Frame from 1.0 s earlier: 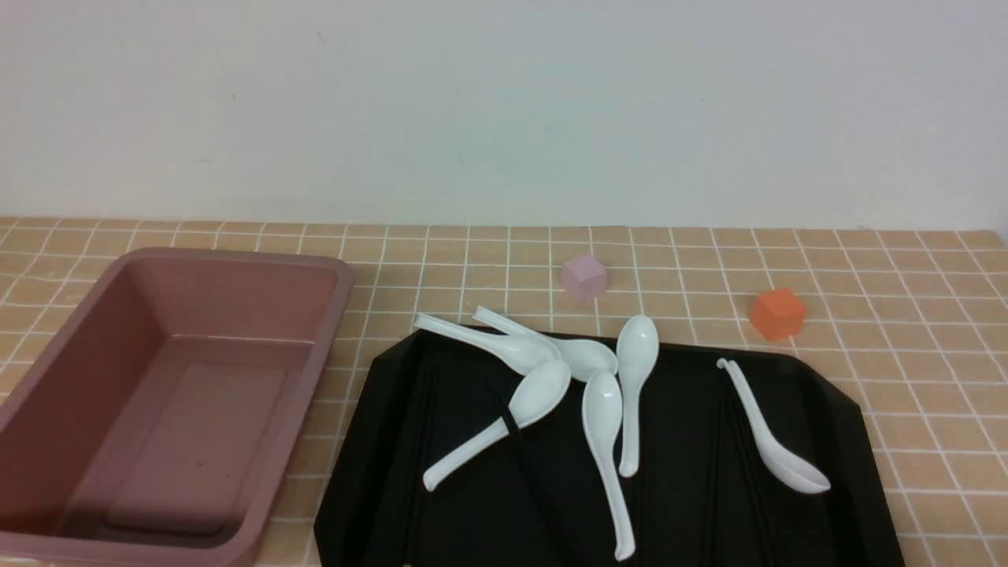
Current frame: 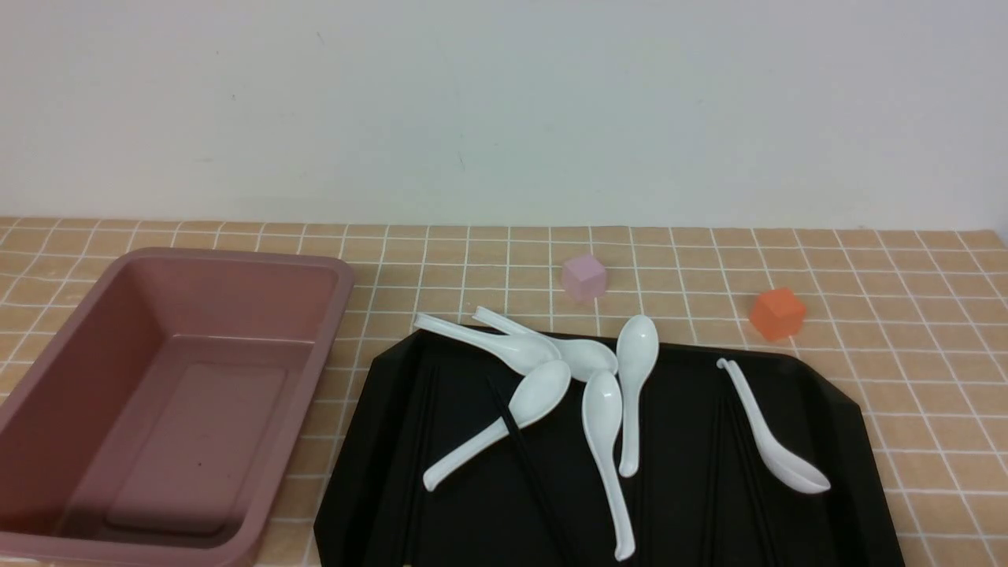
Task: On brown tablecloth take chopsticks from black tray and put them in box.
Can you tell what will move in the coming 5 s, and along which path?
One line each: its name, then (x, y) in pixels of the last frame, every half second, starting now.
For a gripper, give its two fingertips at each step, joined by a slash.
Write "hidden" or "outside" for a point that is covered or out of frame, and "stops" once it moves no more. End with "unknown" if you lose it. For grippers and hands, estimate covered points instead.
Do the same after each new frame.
black chopstick with gold band: (416, 471) (416, 471) (416, 471) (416, 471) hidden hidden hidden hidden hidden (372, 445) (154, 324)
black chopstick with gold band: (422, 471) (422, 471) (422, 471) (422, 471) hidden hidden hidden hidden hidden (382, 445) (163, 322)
robot's left gripper: outside outside outside (241, 401)/(241, 401) outside (405, 542)/(428, 539) (383, 540)/(429, 535) (406, 553)/(449, 553) (417, 546)/(435, 547) (415, 510)/(433, 509) (177, 359)/(198, 354)

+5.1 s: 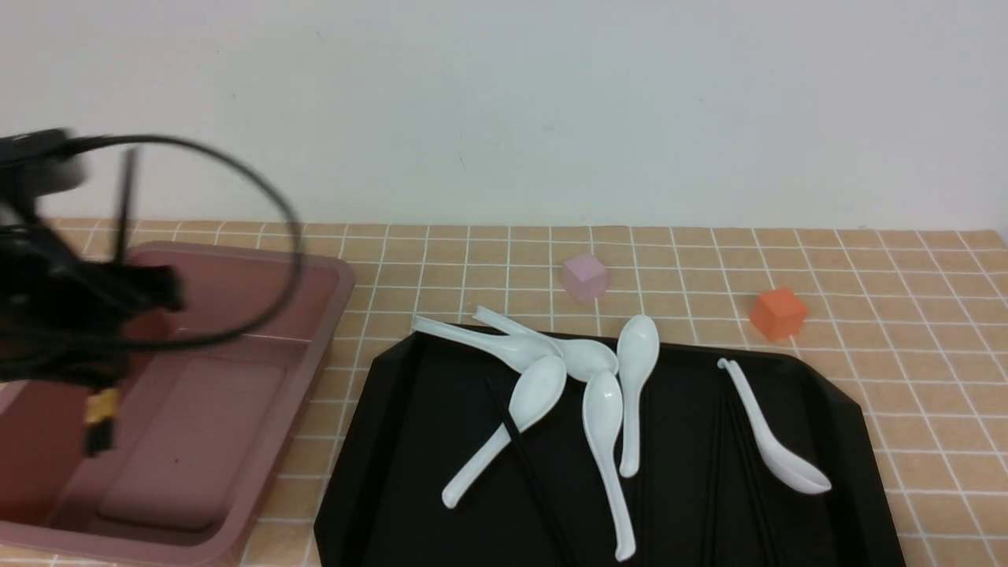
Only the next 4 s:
black chopstick with gold band: (110, 299) (134, 389) (167, 438) stops
black chopstick with gold band: (120, 298) (143, 383) (236, 435) stops
robot's left gripper: (103, 366)/(125, 361) (106, 397)/(141, 389) (45, 394)/(65, 389) outside outside outside outside stops

